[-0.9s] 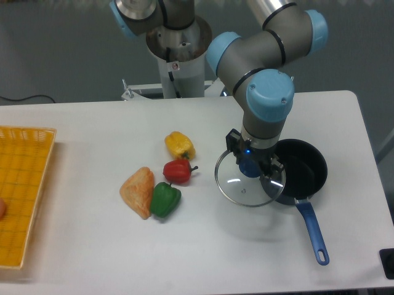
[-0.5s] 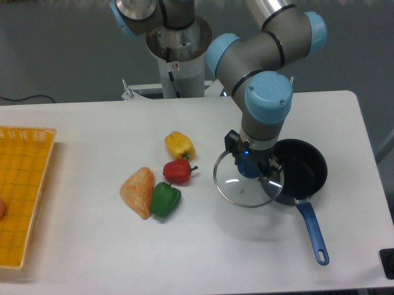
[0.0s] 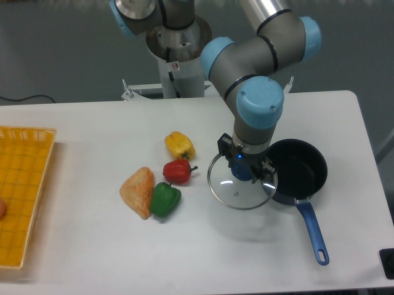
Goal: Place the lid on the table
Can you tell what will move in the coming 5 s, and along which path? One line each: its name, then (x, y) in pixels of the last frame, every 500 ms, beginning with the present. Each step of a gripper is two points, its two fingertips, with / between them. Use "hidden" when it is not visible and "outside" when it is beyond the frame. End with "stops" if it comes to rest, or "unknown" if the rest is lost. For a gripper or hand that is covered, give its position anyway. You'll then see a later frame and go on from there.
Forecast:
glass lid with blue knob: (242, 179) (233, 191) (227, 200) (224, 206) (223, 208) (222, 210) (221, 210) (220, 211) stops
gripper: (253, 179)/(234, 167) (242, 190)/(223, 180) (234, 202)/(216, 193) (233, 206)/(215, 196) (232, 208)/(214, 198) (232, 209)/(214, 200) (231, 209)/(213, 199) (230, 210)/(211, 200) stops

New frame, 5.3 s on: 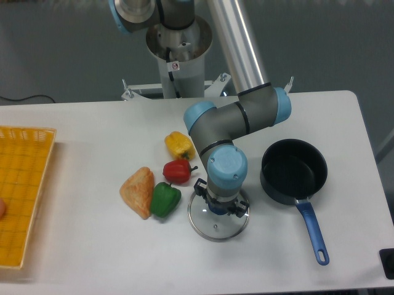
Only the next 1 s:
gripper: (229, 213)/(209, 201) (232, 214)/(207, 200) (242, 212)/(212, 197)

